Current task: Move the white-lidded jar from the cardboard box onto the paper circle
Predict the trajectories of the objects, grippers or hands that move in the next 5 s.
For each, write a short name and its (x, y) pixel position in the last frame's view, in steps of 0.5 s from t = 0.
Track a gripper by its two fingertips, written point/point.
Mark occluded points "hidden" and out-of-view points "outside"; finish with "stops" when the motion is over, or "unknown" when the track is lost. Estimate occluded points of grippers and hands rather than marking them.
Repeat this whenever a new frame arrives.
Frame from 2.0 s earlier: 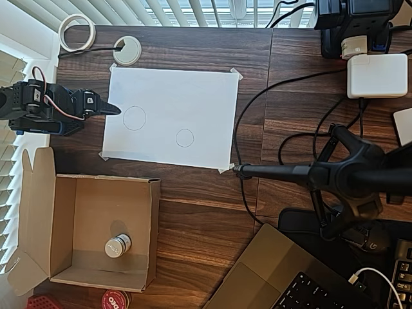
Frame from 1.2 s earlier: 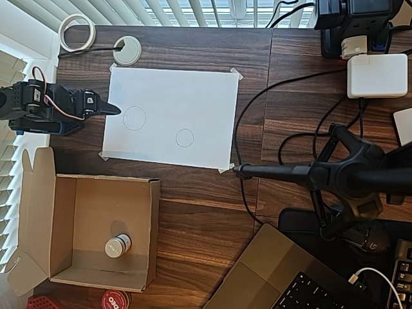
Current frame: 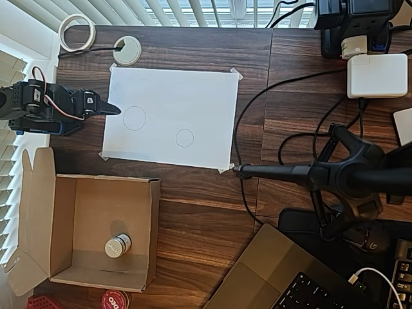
black robot gripper: (121, 111)/(120, 113) (121, 110)/(120, 113) (126, 110)/(120, 114) (132, 109)/(120, 116) (137, 129)/(124, 144) (142, 154)/(129, 180) (131, 232)/(106, 250) (125, 261)/(98, 276) (129, 258)/(100, 275) (131, 253)/(103, 271) (132, 247)/(105, 265)

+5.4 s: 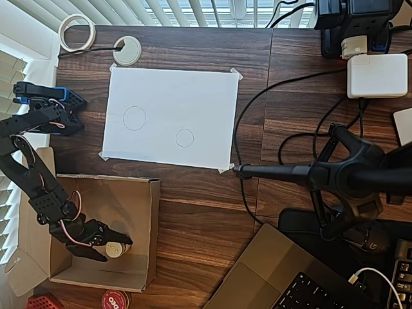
small white-lidded jar: (118, 246) (115, 245) (113, 245) (116, 247) (119, 248) (128, 233) (152, 184) (163, 146) (171, 133) (178, 135) (180, 136)
black robot gripper: (133, 243)/(107, 261) (128, 247)/(107, 260) (125, 250)/(107, 260) (129, 252)/(111, 263) (133, 252)/(113, 264) (141, 233)/(121, 249) (160, 174)/(145, 198) (172, 135)/(164, 159) (182, 122)/(177, 145) (191, 125)/(187, 146) (193, 127)/(189, 148)

